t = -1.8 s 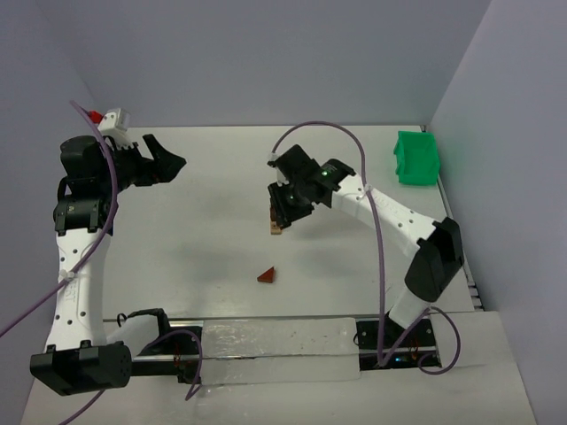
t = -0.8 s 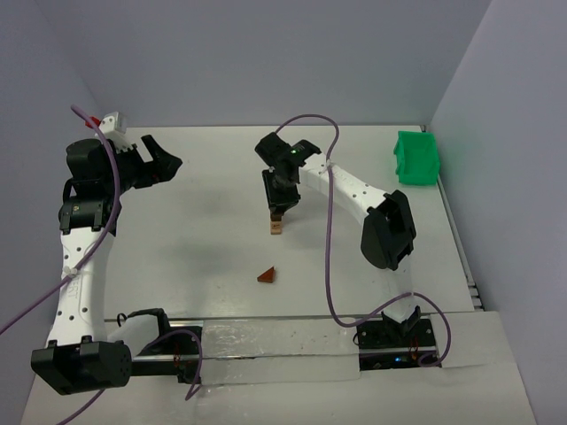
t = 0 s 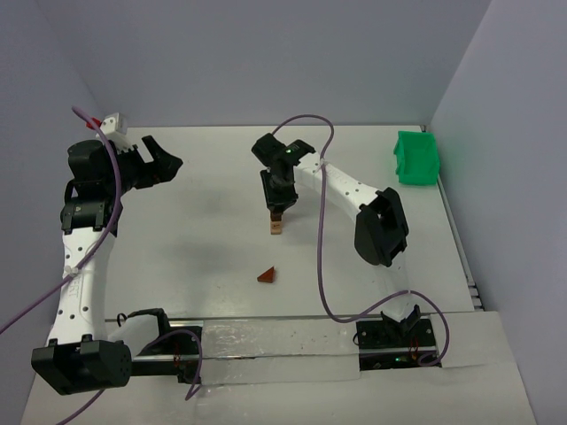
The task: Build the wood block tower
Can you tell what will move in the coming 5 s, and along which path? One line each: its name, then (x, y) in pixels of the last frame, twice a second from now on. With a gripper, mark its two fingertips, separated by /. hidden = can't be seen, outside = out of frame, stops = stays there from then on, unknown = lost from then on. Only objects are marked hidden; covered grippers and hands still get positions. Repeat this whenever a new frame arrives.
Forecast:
robot's left gripper: (153, 165)/(180, 160) (154, 167)/(180, 161) (154, 166)/(180, 161) (154, 166)/(180, 161) (153, 167)/(180, 161) (153, 167)/(180, 161) (153, 167)/(180, 161) (154, 167)/(180, 161) (154, 167)/(180, 161) (154, 167)/(180, 161) (163, 168)/(189, 170)
robot's right gripper: (273, 210)/(283, 209) (273, 208)/(283, 207) (271, 194)/(281, 193) (275, 208)/(285, 207) (274, 212)/(284, 211) (272, 211)/(281, 210) (271, 211)/(281, 210) (272, 210)/(282, 209) (273, 211)/(283, 210) (266, 212)/(288, 210) (261, 217)/(290, 213)

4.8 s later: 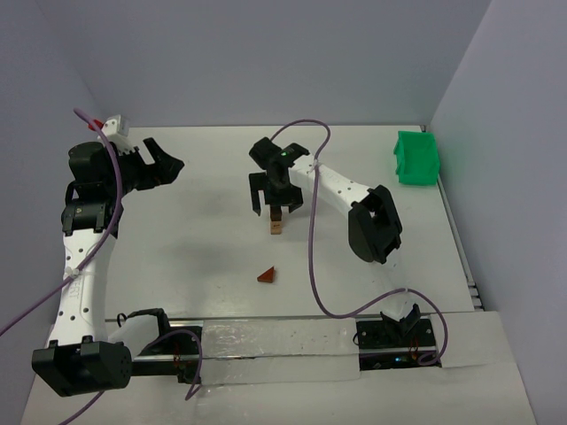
red-brown triangular block: (267, 276) (267, 276) (267, 276) (267, 276) (266, 276) (266, 276) (264, 273) (225, 158) (225, 164) (226, 170) (226, 171)
robot's left gripper: (155, 167)/(182, 162) (189, 197)/(210, 211) (250, 258)/(262, 276) (266, 266)/(277, 280) (266, 272)/(277, 285) (268, 274)/(275, 282) (266, 269)/(272, 275) (229, 173)/(239, 175) (218, 157)/(224, 152) (224, 164)/(228, 157) (225, 166)/(227, 158)
robot's right gripper: (261, 213)/(290, 211) (265, 216)/(291, 206) (320, 195)/(348, 187) (337, 188)/(367, 185) (337, 187)/(367, 186) (336, 188)/(366, 186) (334, 188)/(363, 187) (320, 164)/(346, 162) (255, 163)/(280, 156) (225, 166)/(253, 160) (219, 168)/(244, 162)

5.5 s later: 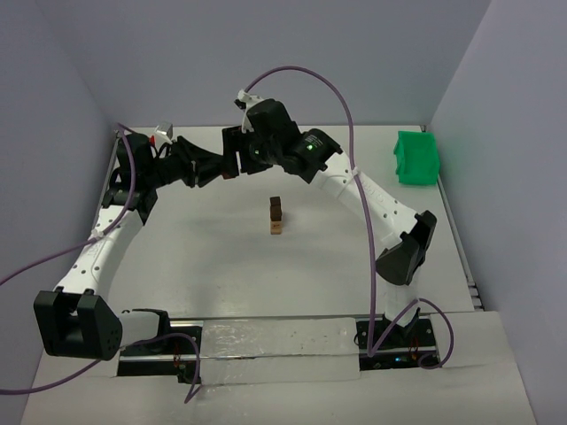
robot's left gripper: (227, 166)/(228, 158) (227, 168)/(228, 159) (227, 169)/(228, 161) (228, 178)/(229, 152) (192, 169)/(198, 145) (160, 162)/(177, 144) (159, 166)/(177, 148) stops
robot's right gripper: (221, 168)/(242, 163) (221, 169)/(234, 165) (222, 170)/(233, 167) (222, 169)/(233, 166) (258, 189)/(268, 185) (277, 182)/(288, 180) (272, 190)/(282, 188) (269, 195)/(279, 194) (269, 195)/(279, 194) (270, 197)/(280, 196) (272, 199)/(282, 198)

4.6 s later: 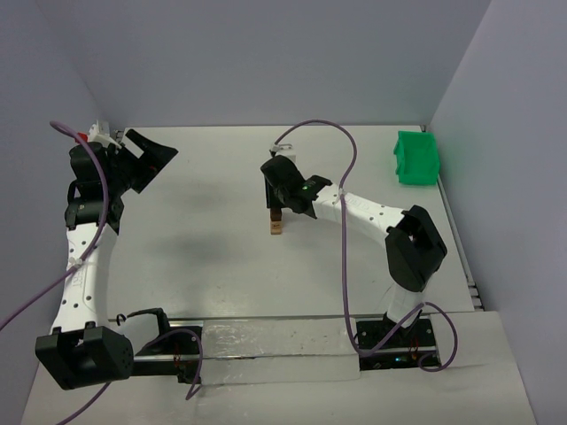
robot's right gripper: (271, 198)/(281, 197) (272, 199)/(282, 198) (272, 199)/(282, 198) (273, 202)/(283, 201) (273, 203)/(283, 202) (273, 203)/(283, 202) (273, 203)/(283, 202) (272, 204)/(282, 203) (272, 205)/(282, 203) (267, 206)/(287, 204) (258, 199)/(286, 192)

